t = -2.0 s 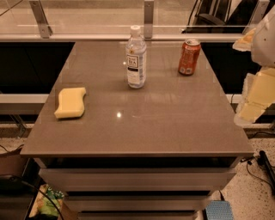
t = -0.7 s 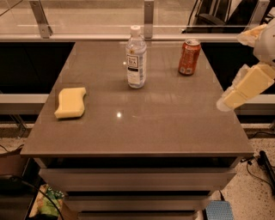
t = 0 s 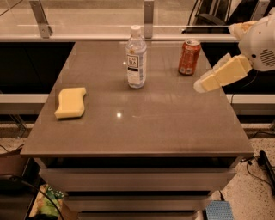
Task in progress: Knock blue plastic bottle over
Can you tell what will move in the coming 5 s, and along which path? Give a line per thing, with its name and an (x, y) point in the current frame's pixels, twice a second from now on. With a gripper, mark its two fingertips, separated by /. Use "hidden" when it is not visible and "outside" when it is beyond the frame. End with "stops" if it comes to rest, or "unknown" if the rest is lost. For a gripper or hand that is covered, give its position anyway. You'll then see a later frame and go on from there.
robot gripper with yellow fingers: (197, 87)/(230, 29) (183, 82)/(219, 32) (175, 80)/(213, 34) (171, 81)/(209, 37) (164, 81)/(201, 40) (153, 81)/(189, 43) (142, 79)/(177, 46) (136, 79)/(172, 48) (129, 78)/(166, 51) (124, 76)/(161, 50) (116, 75)/(153, 48)

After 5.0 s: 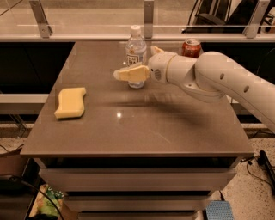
clear plastic bottle with white cap: (136, 59) (134, 60) (132, 60) (131, 60) (130, 60) (133, 58) (140, 54) (149, 48) (157, 49) (161, 52) (164, 57)
robot gripper with yellow fingers: (116, 75)/(153, 48) (120, 68)/(143, 52) (121, 66)/(139, 54) (120, 65)/(138, 54) (120, 65)/(137, 54) (123, 64)/(139, 52) (129, 61)/(144, 48) (139, 57)/(150, 43) (146, 58)/(157, 44) (151, 61)/(161, 48) (154, 66)/(164, 52)

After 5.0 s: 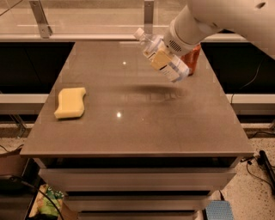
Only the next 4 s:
clear plastic bottle with white cap: (164, 57) (164, 64) (160, 72) (156, 79) (153, 82) (151, 85) (150, 86) (151, 85) (153, 84)
robot gripper with yellow fingers: (154, 66)/(164, 52) (155, 72)/(164, 59) (152, 81)/(159, 67) (149, 88)/(154, 73) (148, 92)/(152, 77) (147, 96)/(149, 80) (147, 97)/(149, 82) (148, 96)/(150, 81) (149, 95)/(150, 79)

